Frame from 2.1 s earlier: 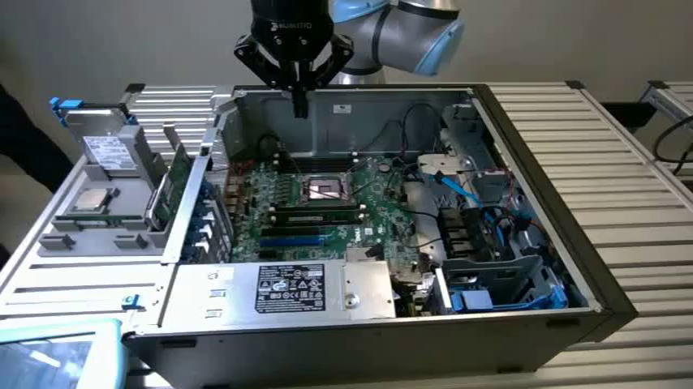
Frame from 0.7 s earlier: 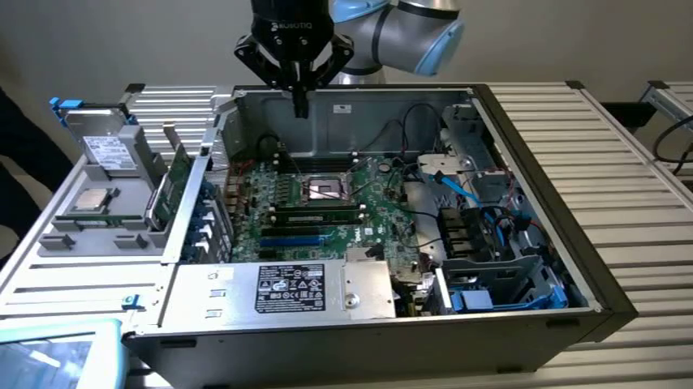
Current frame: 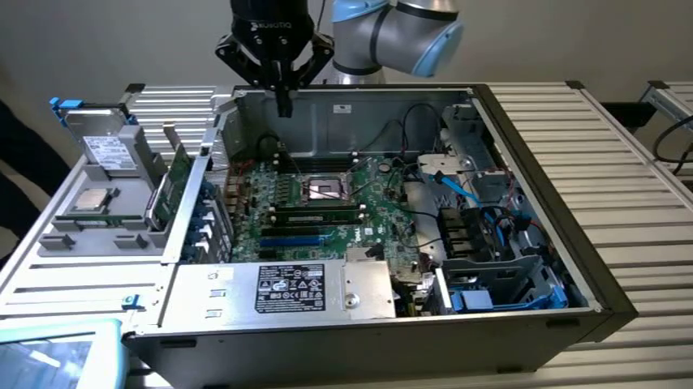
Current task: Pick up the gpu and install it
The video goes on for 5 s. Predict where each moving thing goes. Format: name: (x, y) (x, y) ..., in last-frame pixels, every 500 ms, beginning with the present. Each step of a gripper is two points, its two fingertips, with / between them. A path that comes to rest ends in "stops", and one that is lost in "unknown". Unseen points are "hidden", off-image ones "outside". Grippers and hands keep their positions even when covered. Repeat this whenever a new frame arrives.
gripper: (284, 111)/(283, 111) (271, 108)/(270, 108) (255, 107)/(253, 107) (240, 107)/(233, 107) (226, 108)/(214, 108) (209, 109)/(197, 109) (196, 110)/(177, 110) (180, 112)/(161, 112) (164, 113)/(145, 113) (148, 115)/(130, 115) (143, 115)/(124, 115)

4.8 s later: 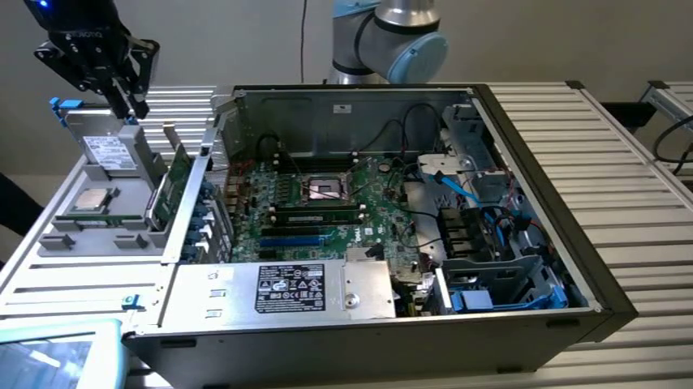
gripper: (143, 115)/(124, 115) (143, 115)/(124, 115) (143, 115)/(124, 115) (143, 116)/(125, 116) (145, 120)/(127, 120) (148, 126)/(130, 126) (150, 132)/(132, 132) (152, 137)/(134, 137) (154, 143)/(137, 143) (158, 148)/(137, 148) (160, 154)/(138, 154)

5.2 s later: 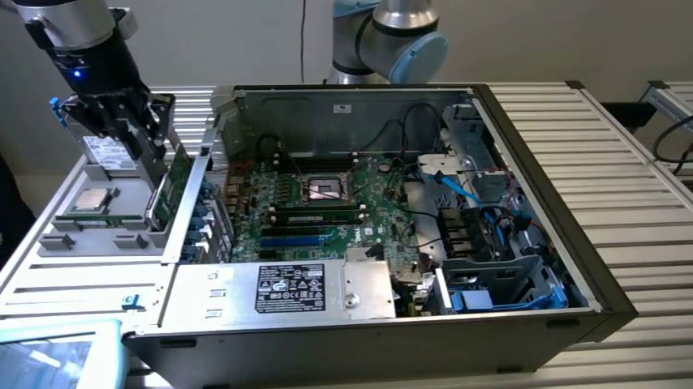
gripper: (161, 156)/(138, 156) (162, 161)/(139, 161) (163, 166)/(141, 166) (165, 171)/(143, 171) (167, 176)/(145, 176) (169, 181)/(147, 181) (171, 186)/(150, 186) stops

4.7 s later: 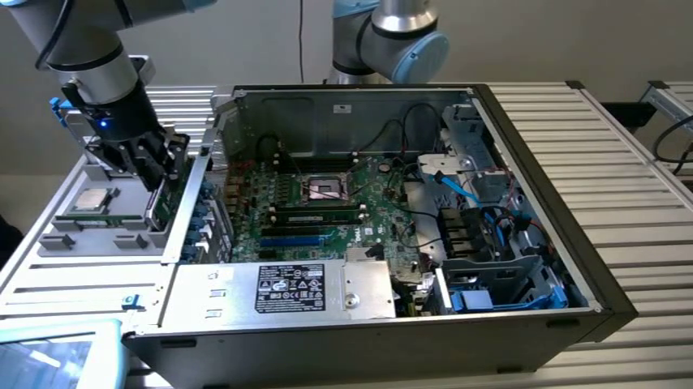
green graphics card: (170, 189) (170, 189) (170, 189) (170, 189) (168, 186) (166, 183) (165, 179) (161, 171) (157, 163) (153, 155) (149, 147)
gripper: (174, 188)/(153, 188) (174, 188)/(153, 188) (174, 188)/(154, 188) (171, 188)/(157, 188) (170, 188)/(159, 188) (169, 187)/(158, 187) (165, 177)/(153, 177) (160, 167)/(149, 167) (156, 157)/(144, 157) (151, 147)/(139, 147) (148, 141)/(136, 141)

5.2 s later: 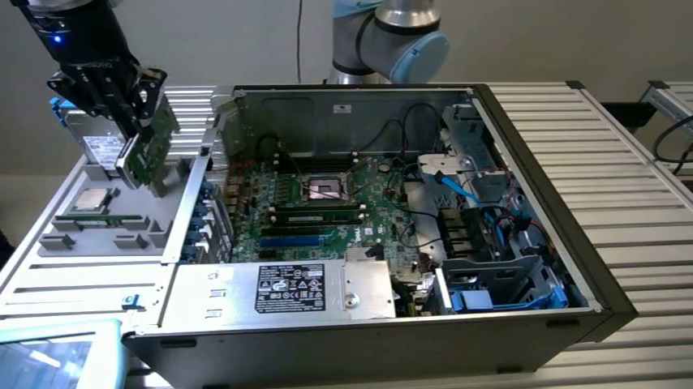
green graphics card: (147, 144) (144, 137) (140, 129) (135, 119) (130, 109) (124, 100) (119, 90) stops
gripper: (147, 138)/(134, 138) (143, 132)/(131, 132) (140, 124)/(127, 124) (136, 117)/(123, 117) (131, 106)/(117, 106) (124, 92)/(110, 92) (117, 80)/(103, 80) stops

